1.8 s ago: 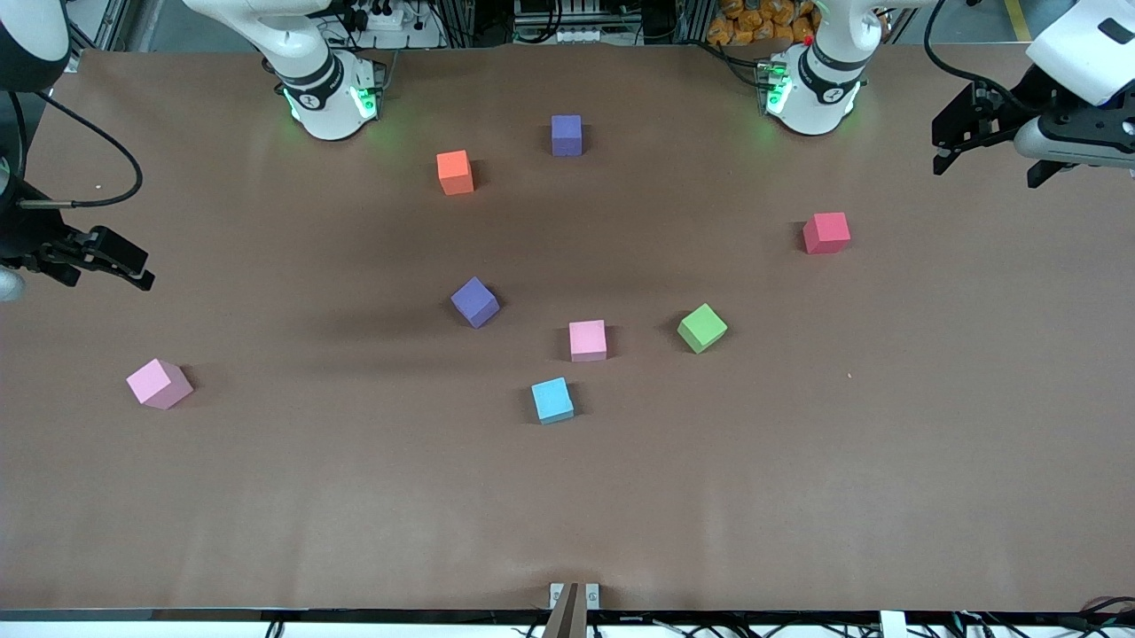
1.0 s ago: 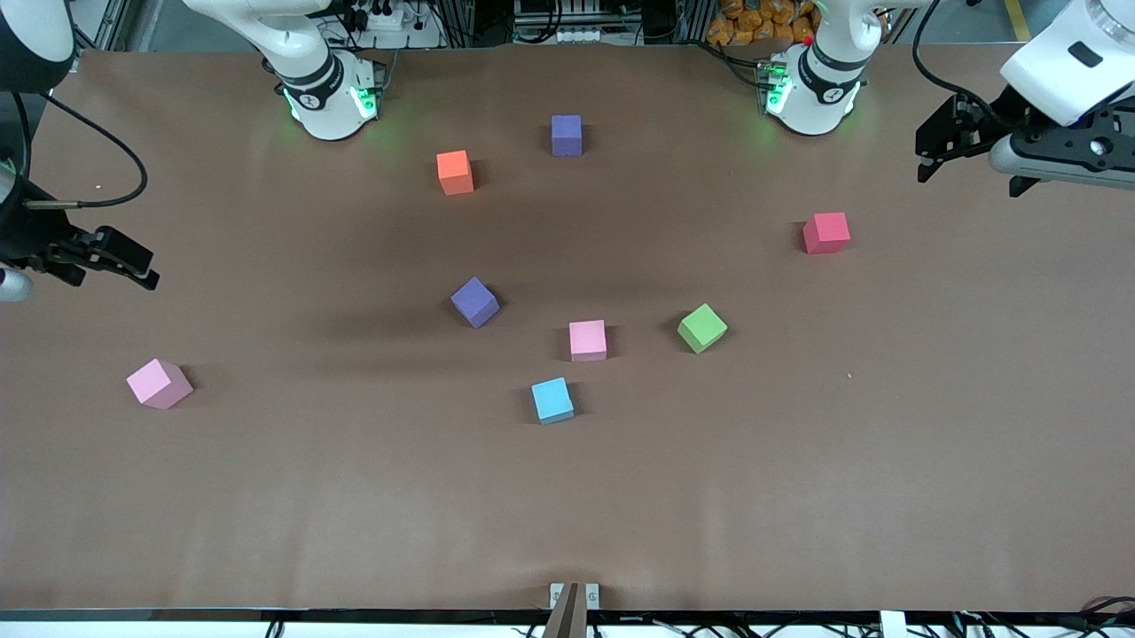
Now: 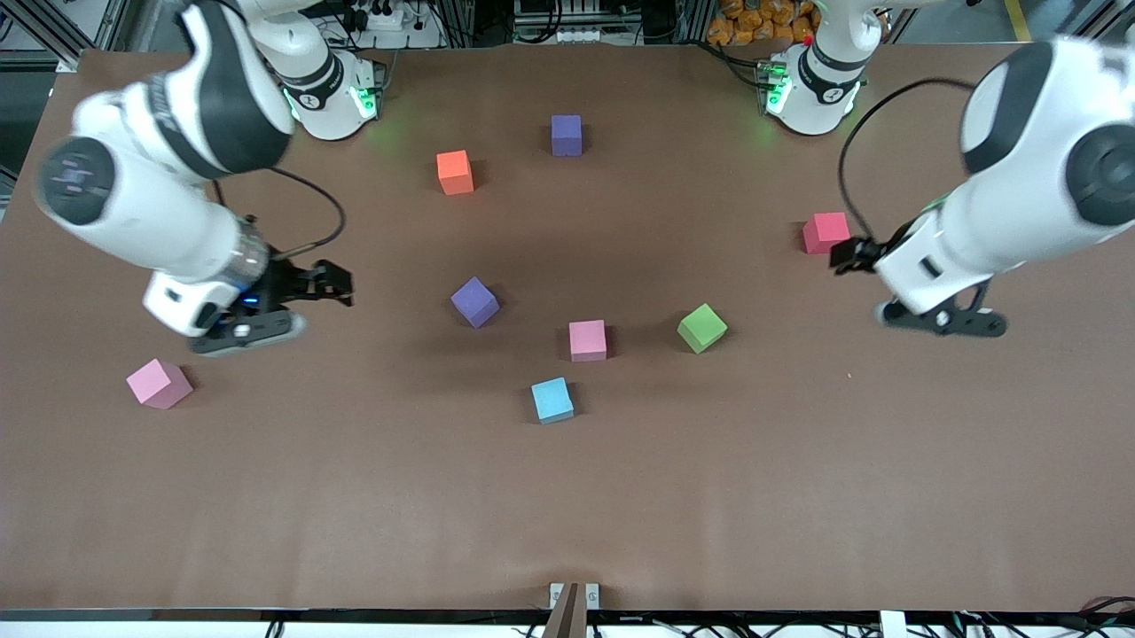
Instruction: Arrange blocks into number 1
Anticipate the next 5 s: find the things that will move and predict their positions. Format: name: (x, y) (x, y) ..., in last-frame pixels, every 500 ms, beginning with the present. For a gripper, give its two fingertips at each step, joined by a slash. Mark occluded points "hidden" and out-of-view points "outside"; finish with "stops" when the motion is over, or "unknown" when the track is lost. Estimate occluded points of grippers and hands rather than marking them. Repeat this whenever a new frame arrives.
purple block: (475, 301) (475, 301) (475, 301) (475, 301) (475, 301) (478, 302) (479, 304) (475, 306) (508, 252) (552, 186) (565, 175)
robot's left gripper: (840, 270)/(907, 277) (744, 314)/(802, 308) (692, 346)/(736, 323) (697, 344)/(736, 317) (690, 344)/(725, 315) (685, 344)/(720, 315) (688, 344)/(719, 318) (693, 341)/(714, 323) (694, 342)/(713, 325) (704, 347)/(725, 330) (704, 345)/(726, 329)
robot's right gripper: (289, 315)/(348, 301) (382, 317)/(427, 288) (418, 302)/(458, 273) (433, 307)/(471, 280) (444, 308)/(480, 280) (459, 310)/(495, 283) (461, 312)/(495, 286) (461, 313)/(484, 296) (493, 253)/(520, 242) (536, 182)/(564, 178) (559, 168)/(585, 164)

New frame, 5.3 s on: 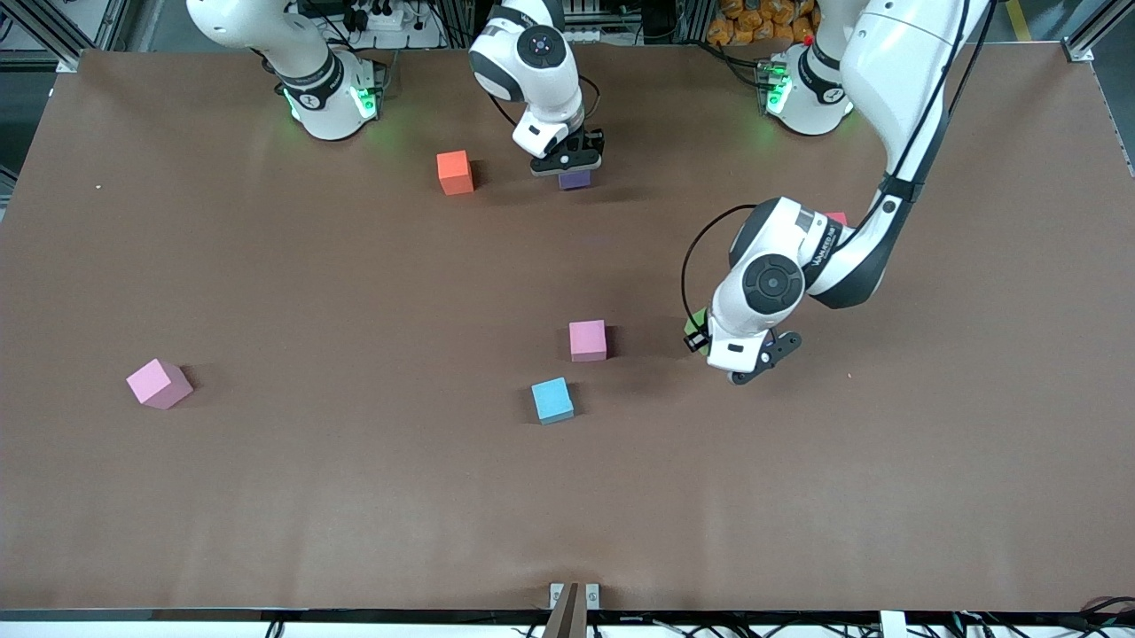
green block: (708, 330) (705, 328) (703, 326) (701, 324) (687, 314) hidden hidden hidden (569, 188) stops
robot's left gripper: (700, 341)/(722, 325) (691, 334)/(714, 319) (691, 334)/(714, 319) (693, 334)/(716, 319) (678, 322)/(701, 308) (609, 262)/(634, 251) (565, 216)/(590, 209) (548, 202)/(573, 197) (555, 191)/(578, 187) stops
robot's right gripper: (560, 168)/(586, 165) (558, 164)/(583, 161) (556, 159)/(583, 155) (547, 167)/(589, 163) (480, 194)/(528, 195) (383, 267)/(434, 269) (289, 325)/(344, 324) (180, 337)/(226, 350) (163, 339)/(195, 361) (146, 347)/(173, 374) (133, 356)/(159, 384)

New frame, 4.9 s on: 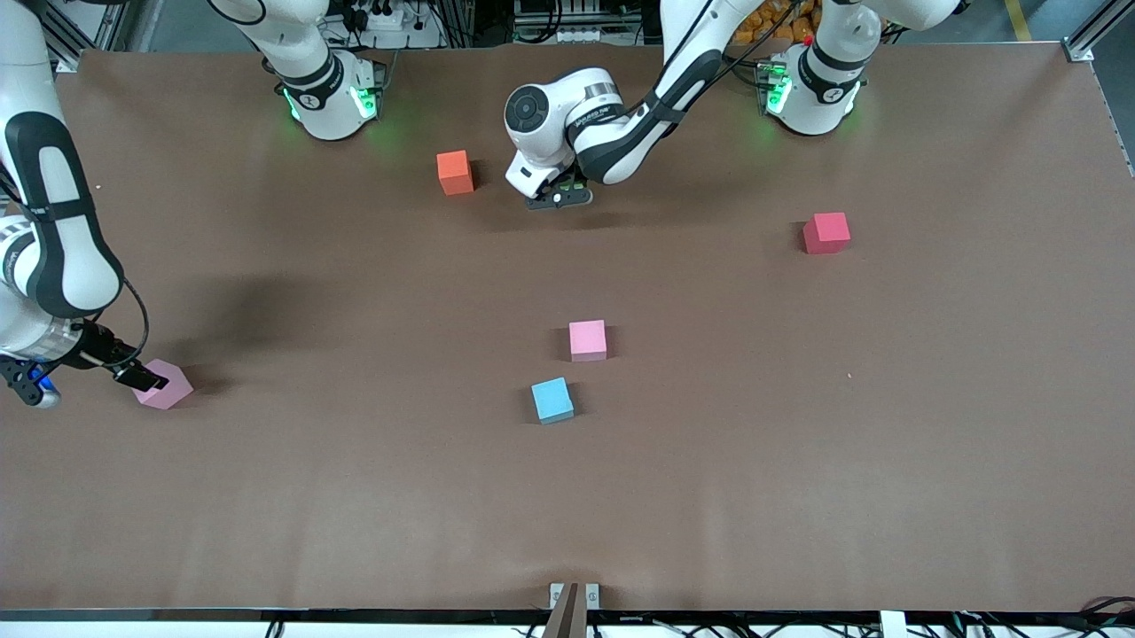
pink block: (587, 340) (587, 340) (587, 340) (587, 340) (587, 340) (587, 340) (587, 340) (588, 341) (583, 320) (573, 280) (570, 243)
pink block: (160, 383) (160, 383) (160, 383) (160, 383) (160, 383) (160, 383) (156, 393) (153, 398) (177, 383) (220, 363) (277, 346)
robot's left gripper: (555, 186)/(582, 182) (544, 193)/(586, 186) (572, 267)/(618, 258) (571, 309)/(618, 303) (572, 332)/(619, 330) (564, 337)/(611, 335) (564, 340)/(611, 337) (571, 345)/(602, 341) (569, 339)/(600, 333) (556, 265)/(583, 259) (548, 224)/(576, 221)
robot's right gripper: (135, 355)/(161, 382) (134, 362)/(158, 391) (134, 367)/(156, 395) (140, 367)/(164, 394) (140, 365)/(165, 392) (150, 368)/(171, 391) (151, 379)/(168, 395) (143, 391)/(164, 405) (165, 371)/(187, 382) (212, 350)/(236, 359) (273, 336)/(300, 340)

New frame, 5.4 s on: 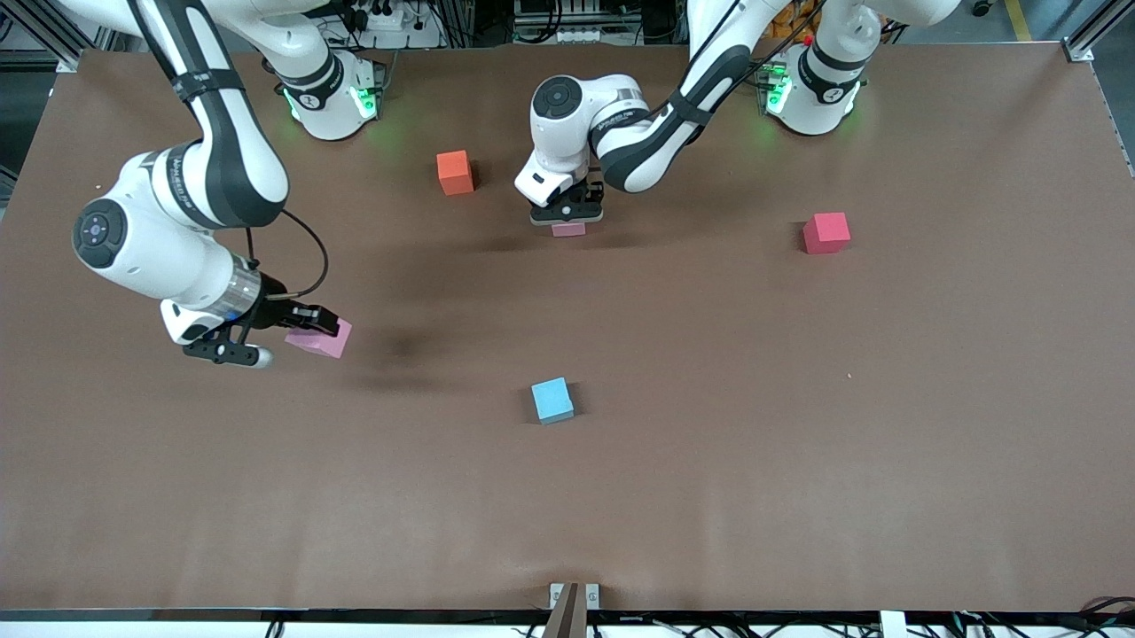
pink block: (319, 333) (371, 318) (409, 307) (425, 301) (440, 295) (509, 268) (563, 247) (567, 244) stops
robot's left gripper: (552, 217)/(580, 214) (554, 215)/(581, 214) (553, 207)/(580, 206) (546, 199)/(589, 198) (573, 243)/(619, 234) (685, 332)/(737, 317) (792, 364)/(844, 344) (820, 349)/(874, 328) (840, 325)/(897, 311) (881, 300)/(942, 290) (945, 273)/(1016, 262)
robot's right gripper: (307, 327)/(335, 331) (357, 313)/(387, 315) (406, 296)/(434, 301) (413, 291)/(441, 297) (422, 287)/(450, 292) (496, 258)/(525, 258) (557, 242)/(584, 237) (561, 238)/(588, 235) (554, 239)/(581, 236) (554, 235)/(580, 232) (548, 232)/(589, 227)

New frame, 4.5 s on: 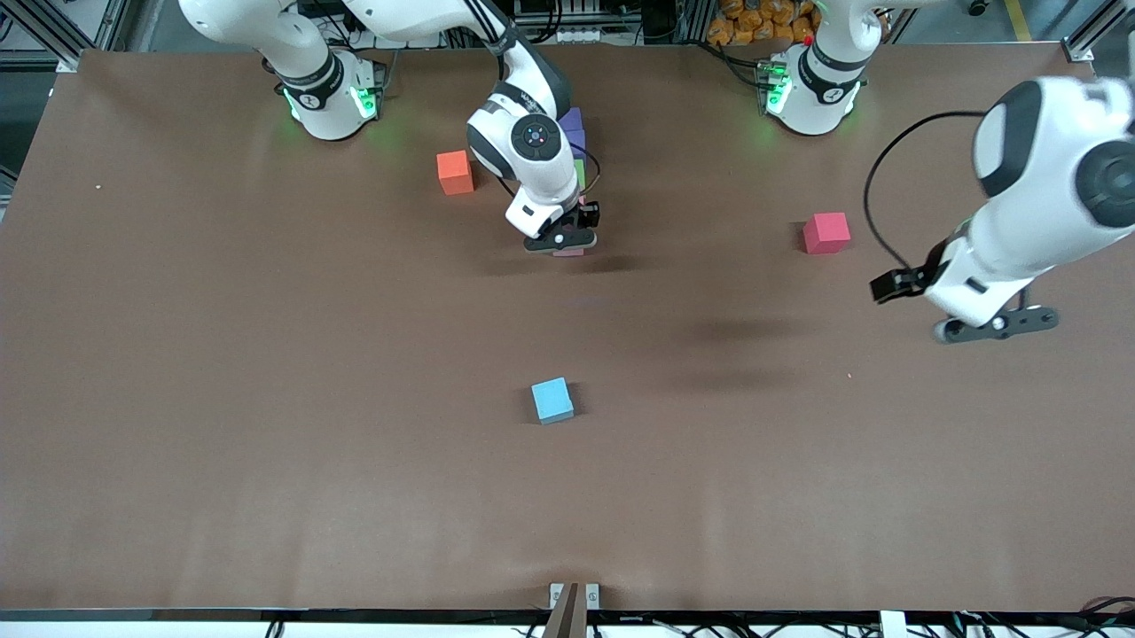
robot's left gripper: (883, 298)/(944, 289) (946, 271)/(1017, 261) (960, 225)/(1038, 223) (969, 203)/(1050, 206) stops
robot's right gripper: (554, 235)/(580, 232) (547, 232)/(589, 227) (516, 269)/(563, 269) (330, 315)/(389, 324) (197, 322)/(261, 332) (107, 317)/(176, 321) (78, 310)/(148, 313) (62, 301)/(134, 302) stops

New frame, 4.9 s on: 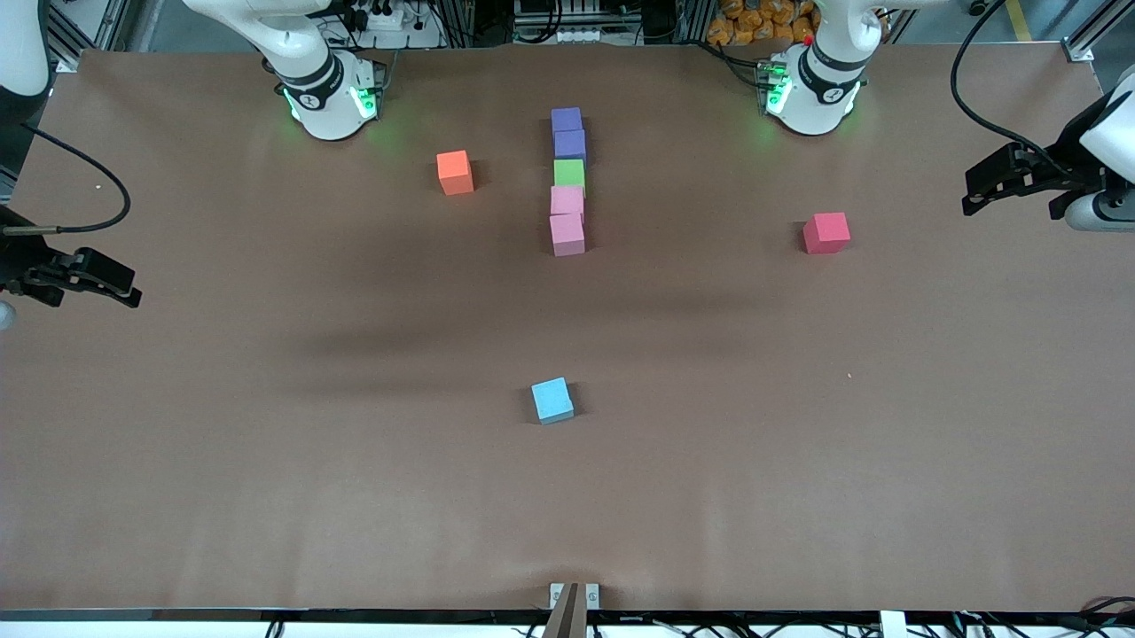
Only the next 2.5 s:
robot's right gripper: (63, 300)/(135, 301) (62, 300)/(134, 301) (60, 286)/(132, 288) (58, 272)/(130, 273) (62, 258)/(133, 259) (63, 258)/(134, 259)

